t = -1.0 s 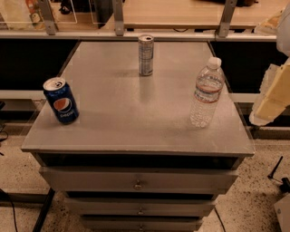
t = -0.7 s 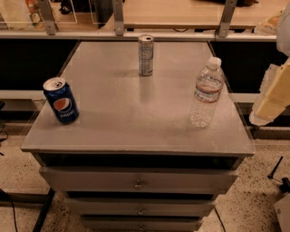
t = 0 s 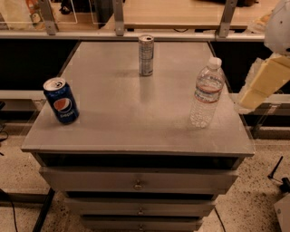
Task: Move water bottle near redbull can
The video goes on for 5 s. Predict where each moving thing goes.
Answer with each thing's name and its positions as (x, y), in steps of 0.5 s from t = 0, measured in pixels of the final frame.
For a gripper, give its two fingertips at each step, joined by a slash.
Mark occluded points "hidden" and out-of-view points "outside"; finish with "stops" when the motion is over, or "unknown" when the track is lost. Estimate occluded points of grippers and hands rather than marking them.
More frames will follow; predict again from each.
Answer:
clear plastic water bottle: (207, 93) (207, 93) (207, 93) (207, 93) (207, 93) (207, 93) (207, 93) (206, 93) (204, 92) (203, 82) (201, 62)
robot gripper: (239, 110)/(249, 29) (226, 106)/(243, 39) (219, 110)/(237, 58) (216, 110)/(228, 67) (221, 113)/(228, 69) (212, 110)/(222, 64) (202, 106)/(216, 59) (194, 101)/(208, 58) (187, 92)/(195, 65) (186, 80)/(195, 56) (185, 57)/(194, 37)

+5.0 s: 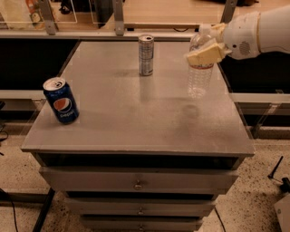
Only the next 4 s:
clear plastic water bottle: (201, 62) (191, 46) (177, 37) (170, 39) (166, 41) (167, 45) (165, 48) (164, 51) (164, 53)
robot gripper: (185, 57)/(194, 37) (176, 39)/(186, 23) (162, 30)/(172, 16) (155, 32)/(165, 18) (151, 35)/(161, 21) (152, 39)/(162, 25) (151, 42)/(160, 28) (150, 48)/(163, 27) (148, 60)/(174, 21)

